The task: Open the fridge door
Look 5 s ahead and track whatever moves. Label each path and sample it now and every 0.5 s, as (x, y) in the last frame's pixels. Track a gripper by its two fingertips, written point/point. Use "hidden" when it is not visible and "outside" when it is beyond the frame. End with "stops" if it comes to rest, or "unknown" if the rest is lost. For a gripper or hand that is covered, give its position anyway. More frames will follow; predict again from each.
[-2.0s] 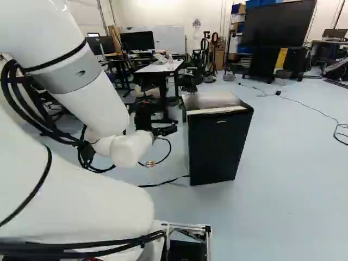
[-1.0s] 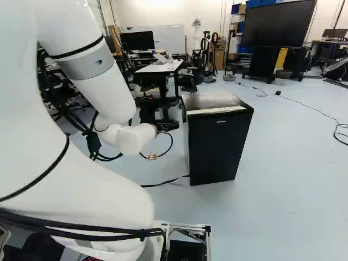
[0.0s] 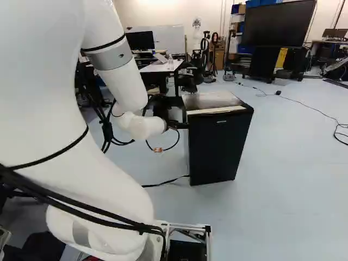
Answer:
black mini fridge door: (217, 146) (217, 146) (217, 146) (218, 147) (219, 148) (219, 150) (221, 152) (225, 157) (230, 162) (232, 163) (236, 164)
robot's right gripper: (165, 121)/(186, 124) (171, 120)/(191, 126) (176, 120)/(195, 127) (181, 120)/(199, 128) (186, 120)/(203, 129) (191, 121)/(207, 132) (199, 129)/(211, 145) (206, 139)/(212, 160) (213, 147)/(213, 170) (221, 148)/(221, 173) (234, 147)/(235, 173)

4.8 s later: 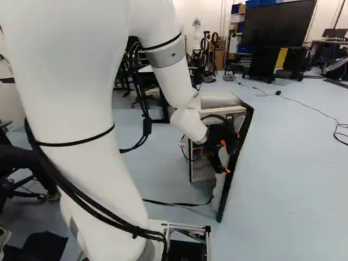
black mini fridge door: (232, 163) (242, 165) (251, 167) (256, 167) (262, 168) (267, 168) stops
robot's right gripper: (229, 147)/(229, 173) (245, 147)/(244, 174) (255, 144)/(254, 170) (264, 141)/(262, 167) (272, 147)/(263, 171) (281, 144)/(271, 168) (284, 143)/(275, 166) (276, 142)/(271, 167) (265, 139)/(266, 164) (252, 136)/(259, 160) (238, 134)/(251, 156)

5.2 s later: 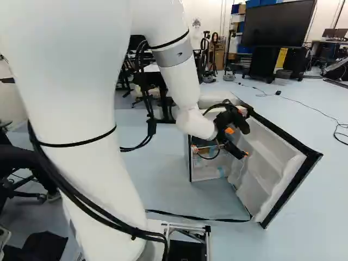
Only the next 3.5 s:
robot's right gripper: (233, 133)/(247, 155) (229, 133)/(244, 154) (220, 129)/(237, 148) (202, 124)/(222, 138) (178, 122)/(200, 129) (161, 123)/(184, 126) (151, 124)/(175, 125) (150, 125)/(174, 125)

